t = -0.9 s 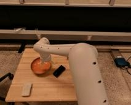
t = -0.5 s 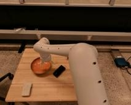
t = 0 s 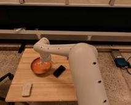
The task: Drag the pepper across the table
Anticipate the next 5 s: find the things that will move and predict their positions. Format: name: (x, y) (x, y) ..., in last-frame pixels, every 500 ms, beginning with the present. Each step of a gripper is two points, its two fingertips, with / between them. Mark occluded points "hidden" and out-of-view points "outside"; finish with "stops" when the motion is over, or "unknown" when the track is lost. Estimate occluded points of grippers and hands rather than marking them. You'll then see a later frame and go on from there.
robot's right gripper: (54, 65)/(41, 67) (54, 65)/(41, 67) (54, 65)/(41, 67) (54, 65)/(41, 67) (57, 61)/(45, 63) (63, 59)/(52, 60) (68, 59)/(57, 58) (71, 59)/(60, 58) (72, 60)/(61, 59) (69, 60)/(65, 59) (67, 60)/(66, 59)

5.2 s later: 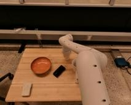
red pepper: (68, 56) (65, 58) (62, 61) (59, 64) (55, 67) (55, 70) (54, 73) (54, 77) (53, 79) (53, 80) (52, 81)
robot's right gripper: (66, 60)/(66, 60) (64, 61)/(63, 61) (61, 65)/(61, 65) (58, 67)/(58, 67) (55, 70)/(54, 70) (55, 72)/(54, 72) (55, 76)/(54, 76) (54, 79)/(53, 80) (53, 82)/(53, 82) (54, 83)/(51, 84) (57, 83)/(46, 86)

